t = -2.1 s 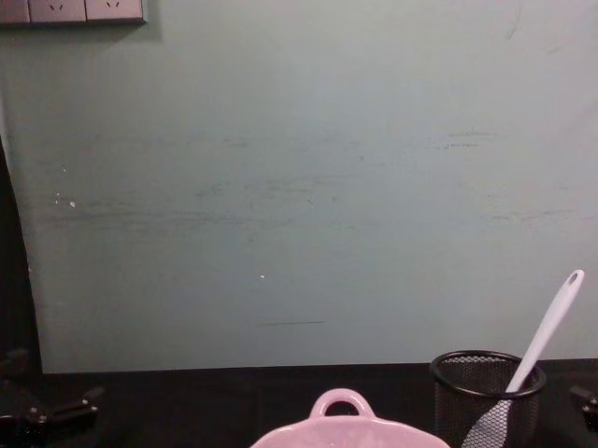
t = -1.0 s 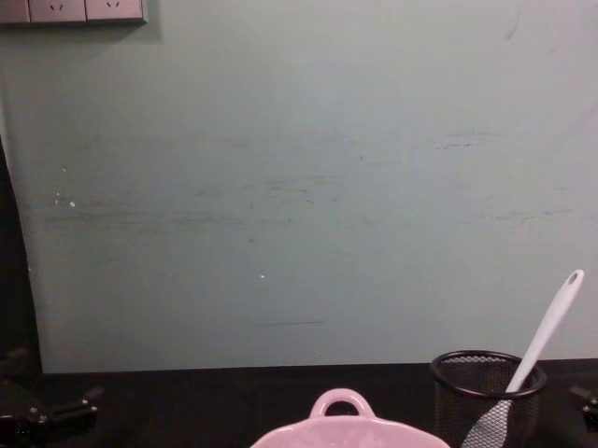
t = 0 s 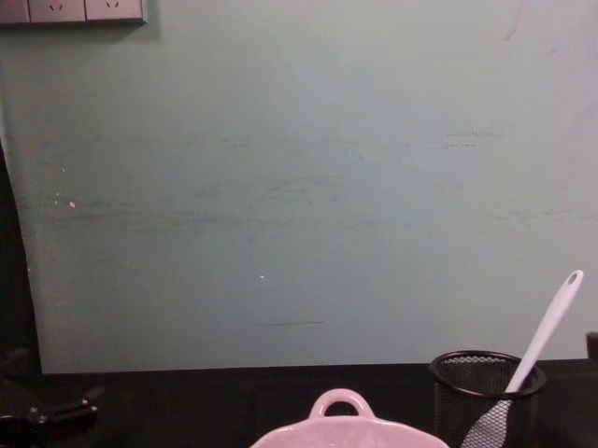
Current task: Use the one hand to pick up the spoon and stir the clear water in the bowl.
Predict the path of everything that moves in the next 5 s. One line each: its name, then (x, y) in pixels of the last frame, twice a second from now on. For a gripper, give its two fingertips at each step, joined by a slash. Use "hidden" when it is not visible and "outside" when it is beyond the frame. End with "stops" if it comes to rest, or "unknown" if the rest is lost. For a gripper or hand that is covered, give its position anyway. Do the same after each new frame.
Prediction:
white silicone spatula spoon: (520, 375) (520, 375) (520, 375) (520, 375) (520, 375) (520, 375) (518, 372) (521, 356) (529, 270) (520, 193) (439, 221)
robot's right gripper: (594, 344)/outside (556, 308)/outside (534, 296)/(596, 321) (517, 293)/(577, 324) (516, 295)/(573, 323) (529, 301)/(560, 316) (544, 307)/(552, 311) (543, 283)/(552, 285) (546, 196)/(554, 196) (539, 108)/(547, 108) (453, 121)/(459, 121)

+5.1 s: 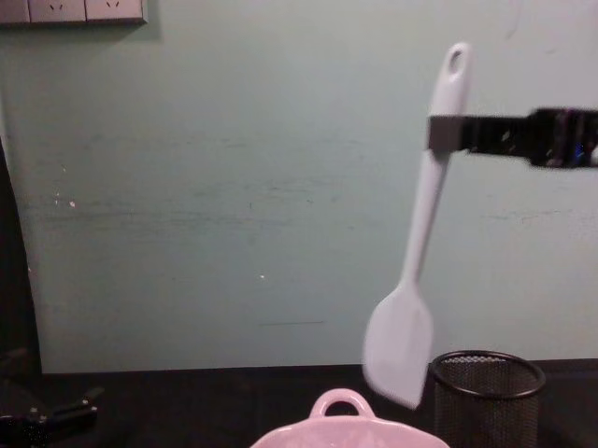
white silicone spatula spoon: (420, 231) (357, 357) (340, 369) (322, 381) (321, 388) (382, 380) (363, 410) (311, 410) (321, 387) (371, 385) (357, 399)
robot's right gripper: (429, 137)/(435, 136) (361, 259)/(367, 254) (352, 319)/(358, 313) (303, 338)/(310, 332) (316, 307)/(324, 303) (377, 305)/(384, 300) (366, 327)/(373, 322) (298, 320)/(307, 316) (308, 310)/(317, 307) (378, 296)/(386, 292) (366, 339)/(373, 335)

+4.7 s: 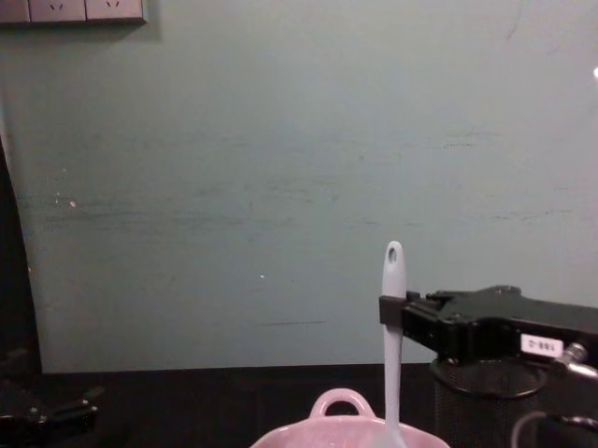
white silicone spatula spoon: (392, 390) (333, 405) (309, 405) (337, 385) (350, 389) (352, 408) (337, 400) (319, 385) (368, 370) (395, 385) (351, 400)
robot's right gripper: (387, 306)/(395, 303) (334, 349)/(342, 345) (284, 325)/(293, 322) (324, 308)/(333, 305) (370, 305)/(378, 301) (359, 325)/(367, 321) (300, 331)/(309, 328) (301, 309)/(310, 307) (358, 291)/(367, 288) (394, 303)/(402, 300) (356, 327)/(365, 324)

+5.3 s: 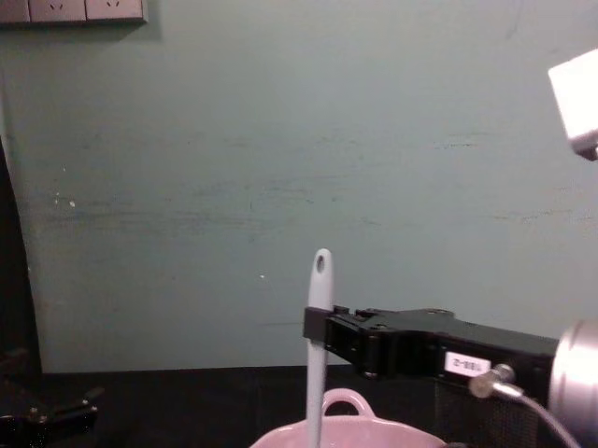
white silicone spatula spoon: (315, 408) (322, 386) (340, 364) (372, 380) (333, 393) (278, 403) (332, 391) (379, 377) (394, 355) (409, 334) (447, 304)
robot's right gripper: (313, 320)/(322, 317) (285, 311)/(294, 308) (330, 288)/(339, 286) (372, 295)/(381, 292) (323, 317)/(332, 314) (271, 317)/(281, 315) (309, 303)/(319, 301) (373, 303)/(382, 301) (356, 319)/(365, 317) (409, 272)/(418, 273) (465, 179)/(474, 183)

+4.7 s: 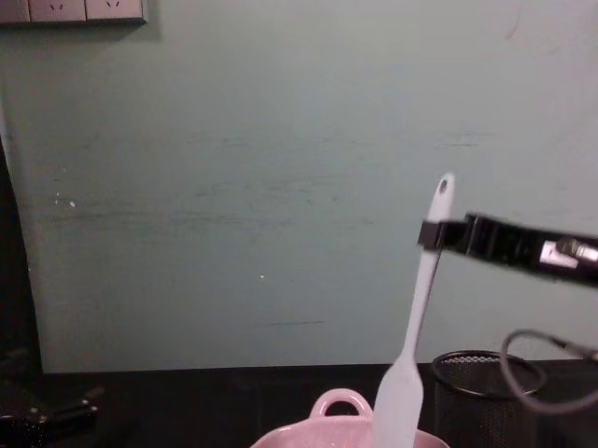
white silicone spatula spoon: (415, 326) (468, 290) (520, 255) (518, 292) (515, 329) (513, 354) (510, 360) (508, 366) (507, 371) stops
robot's right gripper: (429, 230)/(438, 233) (498, 157)/(506, 161) (550, 180)/(559, 185) (554, 224)/(562, 229) (549, 265)/(557, 270) (542, 282)/(550, 286) (535, 286)/(543, 291) (531, 294)/(540, 298) (530, 302)/(538, 306) (522, 298)/(542, 308) (505, 289)/(557, 315)

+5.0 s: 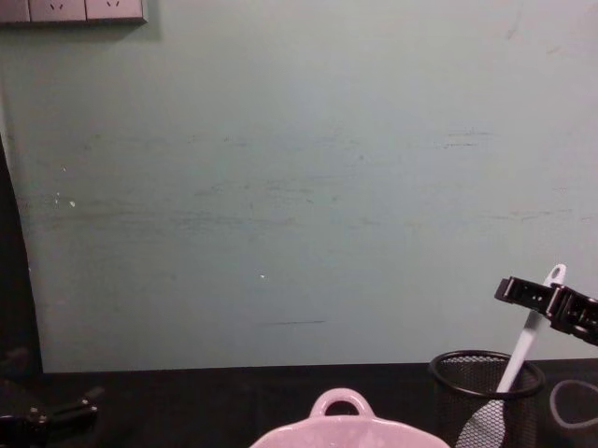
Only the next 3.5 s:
robot's right gripper: (505, 289)/(557, 315) (511, 279)/(581, 304) (572, 277)/outside outside outside stops

